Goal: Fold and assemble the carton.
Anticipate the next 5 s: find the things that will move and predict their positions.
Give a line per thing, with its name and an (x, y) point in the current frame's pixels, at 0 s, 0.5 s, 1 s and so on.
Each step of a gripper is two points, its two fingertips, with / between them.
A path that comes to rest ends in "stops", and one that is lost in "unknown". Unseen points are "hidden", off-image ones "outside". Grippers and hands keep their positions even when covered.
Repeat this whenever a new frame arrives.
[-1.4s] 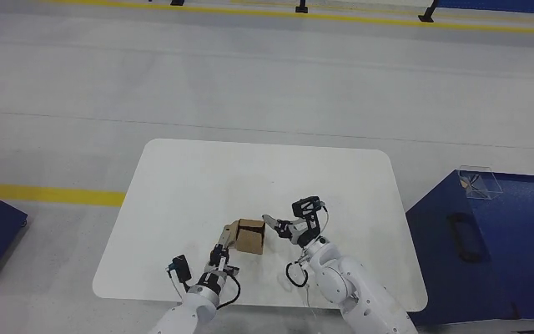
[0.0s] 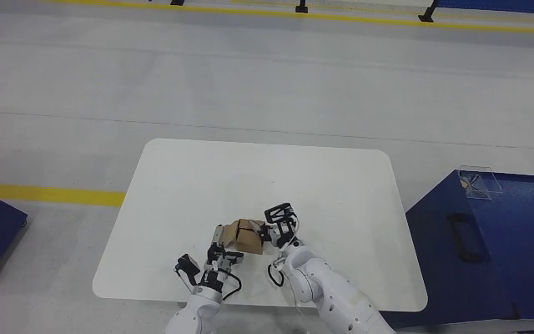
small brown cardboard carton: (246, 235) (244, 235) (241, 234) (239, 233) (240, 233) (241, 234) (244, 234) (249, 233) (255, 234) (262, 235) (270, 236)
robot's left gripper: (237, 250)/(218, 225) (233, 246)/(212, 222) (223, 242)/(199, 219) (216, 235)/(188, 216) (217, 233)/(190, 217) (220, 240)/(196, 217) (222, 233)/(197, 210) (220, 223)/(190, 208) (238, 229)/(212, 209) (251, 235)/(225, 213) (254, 236)/(231, 209)
robot's right gripper: (248, 222)/(287, 207) (245, 224)/(283, 208) (245, 224)/(283, 208) (244, 225)/(282, 208) (245, 222)/(284, 206) (244, 222)/(283, 206) (244, 223)/(283, 206) (245, 223)/(283, 206) (276, 201)/(317, 193) (305, 190)/(346, 189) (315, 187)/(357, 188)

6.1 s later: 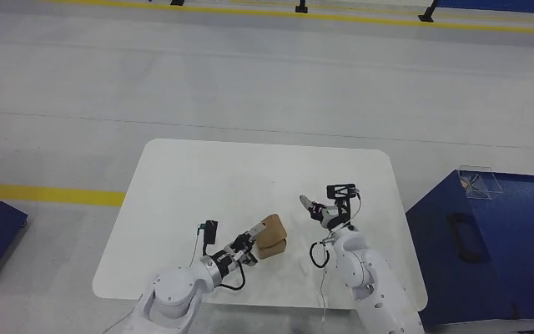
robot's left gripper: (254, 253)/(263, 223) (258, 243)/(266, 224) (260, 241)/(267, 227) (263, 242)/(269, 228) (263, 243)/(270, 229) (263, 242)/(270, 229) (263, 242)/(270, 229) (262, 243)/(270, 229) (261, 242)/(269, 227) (260, 242)/(269, 225) (252, 232)/(269, 215)
robot's right gripper: (299, 197)/(340, 194) (278, 216)/(317, 206) (290, 203)/(330, 199) (282, 211)/(321, 203) (279, 213)/(319, 204) (282, 212)/(321, 204) (280, 215)/(319, 204) (282, 210)/(321, 201) (281, 208)/(319, 198) (280, 215)/(318, 204) (286, 206)/(325, 198)

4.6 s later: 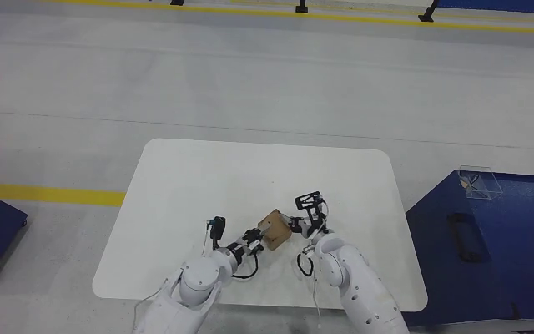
small brown cardboard carton: (275, 230) (276, 229) (275, 229) (275, 229) (276, 227) (282, 223) (287, 228) (280, 229) (273, 229) stops
robot's left gripper: (259, 242)/(269, 222) (252, 235)/(269, 216) (248, 222)/(284, 237) (250, 215)/(284, 245) (262, 221)/(279, 236) (265, 219)/(283, 223) (270, 233)/(280, 224) (248, 233)/(264, 212) (256, 217)/(282, 221) (276, 228)/(276, 228) (275, 223)/(276, 223)
robot's right gripper: (280, 216)/(318, 204) (292, 203)/(331, 196) (280, 210)/(317, 198) (286, 202)/(324, 193) (286, 202)/(324, 193) (310, 186)/(347, 188) (307, 190)/(344, 191) stops

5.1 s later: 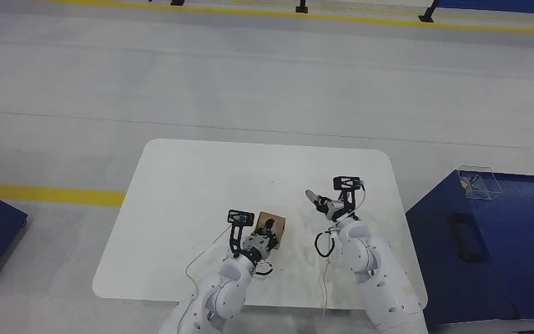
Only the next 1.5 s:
robot's left gripper: (276, 222)/(276, 222) (274, 212)/(275, 212) (257, 210)/(285, 221) (251, 211)/(289, 226)

